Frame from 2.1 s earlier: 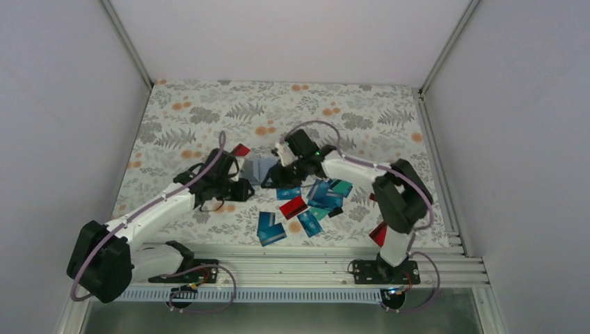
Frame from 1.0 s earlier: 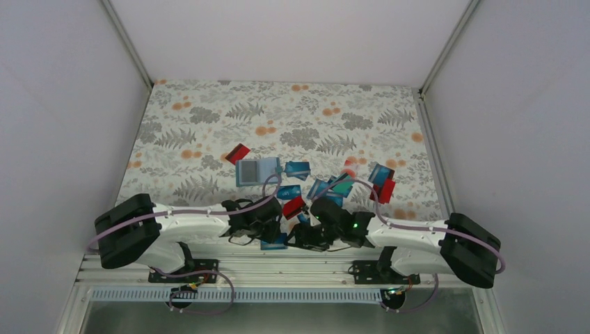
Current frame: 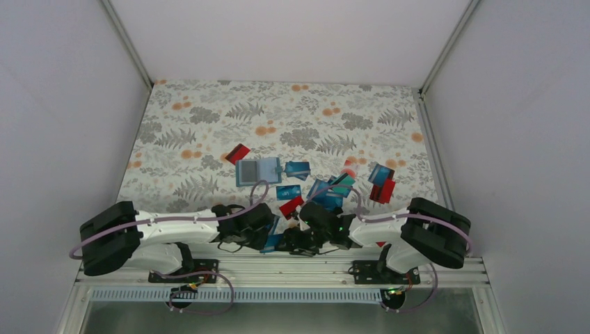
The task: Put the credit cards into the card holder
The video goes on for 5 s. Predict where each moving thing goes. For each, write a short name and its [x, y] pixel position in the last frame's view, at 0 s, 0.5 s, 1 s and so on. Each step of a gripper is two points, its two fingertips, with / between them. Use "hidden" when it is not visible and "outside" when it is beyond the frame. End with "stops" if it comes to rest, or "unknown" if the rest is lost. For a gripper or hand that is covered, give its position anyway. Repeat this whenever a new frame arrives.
blue credit card: [273, 243] [275, 243] [276, 244] [279, 237] [270, 220] [266, 206] [274, 203] [279, 201] [279, 201] [280, 201] [272, 188]
robot's left gripper: [258, 239]/[265, 241] [264, 238]/[271, 239] [266, 237]/[272, 239] [262, 225]/[268, 226] [258, 200]/[265, 200] [249, 166]/[257, 169] [263, 176]/[269, 179] [276, 179]/[279, 181] [281, 189]/[283, 190] stops
robot's right gripper: [275, 248]/[289, 252] [276, 250]/[286, 253] [278, 247]/[281, 248] [280, 238]/[280, 238] [281, 226]/[282, 226] [272, 204]/[272, 204] [283, 199]/[283, 199] [286, 199]/[286, 199] stops

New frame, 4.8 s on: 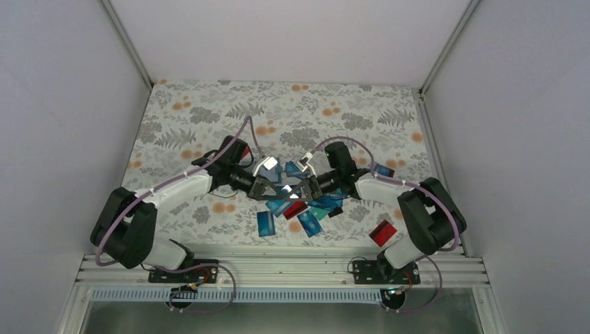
blue credit card: [280, 202] [263, 173] [247, 166] [250, 167] [252, 167] [253, 167] [255, 166] [258, 166] stops
robot's left gripper: [282, 196]/[282, 196] [263, 169]/[263, 169] [246, 162]/[247, 162] [251, 164]/[251, 164] [253, 165]/[253, 165] [256, 164]/[256, 164] [257, 163]/[258, 163] [260, 163]/[260, 163] [262, 163]/[263, 163] stops
robot's right gripper: [286, 199]/[286, 199] [286, 182]/[289, 183] [278, 165]/[284, 167] [280, 171]/[285, 172] [279, 171]/[284, 172] [277, 169]/[281, 170] stops

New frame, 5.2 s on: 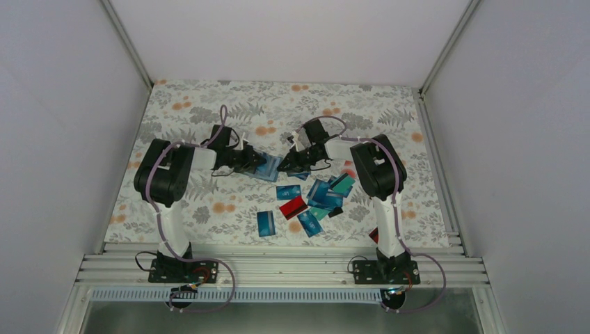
robot's left gripper: [267, 162]/[267, 162] [268, 168]/[272, 165] [261, 170]/[274, 164] [253, 165]/[272, 161] [258, 166]/[278, 164] [255, 163]/[279, 165] [255, 166]/[278, 173] [253, 169]/[274, 177] stops

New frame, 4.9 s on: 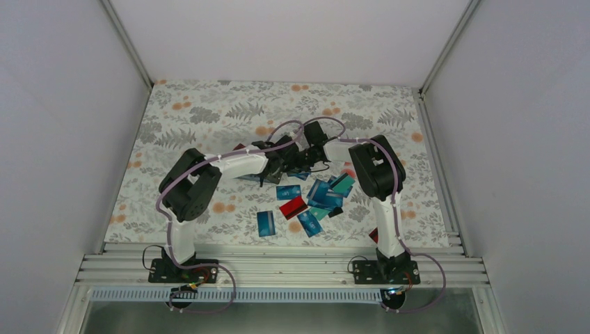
robot's left gripper: [252, 166]/[272, 174] [251, 165]/[269, 173] [247, 162]/[263, 169] [250, 163]/[262, 167] [249, 164]/[257, 166] [232, 165]/[242, 167] [239, 159]/[251, 160] [245, 167]/[258, 168] [259, 197]/[270, 200] [263, 208]/[273, 211] [268, 221]/[278, 224]
robot's right gripper: [276, 171]/[277, 171] [276, 171]/[277, 171] [276, 171]/[277, 171] [276, 171]/[277, 171] [276, 172]/[277, 172] [276, 172]/[277, 172] [276, 170]/[280, 171] [288, 175]/[296, 177] [297, 210]/[308, 211] [295, 215]/[306, 216] [296, 222]/[306, 222]

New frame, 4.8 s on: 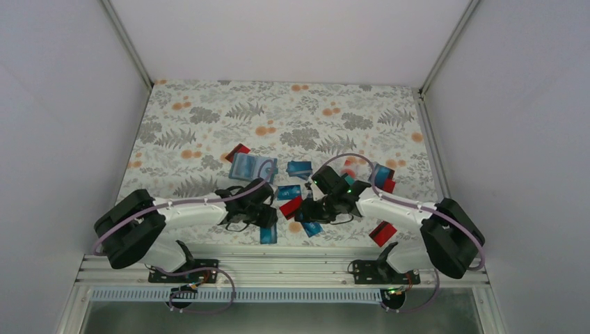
robot's left gripper: [267, 217]/[277, 220] [265, 225]/[276, 228] [265, 226]/[275, 229] [264, 226]/[275, 229] [264, 227]/[275, 230] [265, 227]/[275, 229] [265, 227]/[275, 229] [261, 219]/[273, 221] [257, 202]/[268, 202] [257, 195]/[266, 194] [243, 214]/[253, 212]
robot's right gripper: [295, 219]/[306, 220] [292, 234]/[303, 235] [275, 250]/[287, 252] [274, 250]/[285, 254] [272, 249]/[280, 253] [270, 249]/[274, 252] [271, 248]/[271, 248] [271, 244]/[272, 245] [271, 237]/[271, 238] [273, 228]/[273, 228] [272, 228]/[272, 228]

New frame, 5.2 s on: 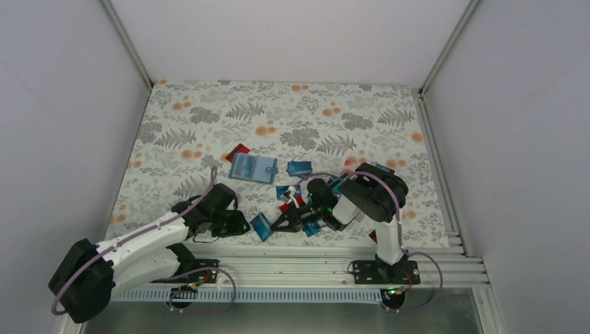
blue credit card: [262, 226] [262, 223] [261, 219] [260, 218] [262, 210] [271, 191] [280, 167] [281, 160] [281, 157] stops
robot's left gripper: [241, 229]/[249, 228] [254, 227]/[258, 227] [257, 226]/[261, 226] [255, 226]/[259, 226] [249, 219]/[254, 218] [243, 192]/[253, 189] [260, 169]/[267, 166] [267, 162]/[273, 160] [272, 159]/[276, 157] [276, 158]/[278, 157] [279, 156]/[279, 156]
robot's right gripper: [272, 228]/[272, 228] [270, 226]/[270, 227] [266, 225]/[266, 225] [261, 223]/[261, 223] [263, 222]/[264, 223] [274, 196]/[275, 196] [283, 171]/[283, 172] [284, 163]/[284, 164] stops

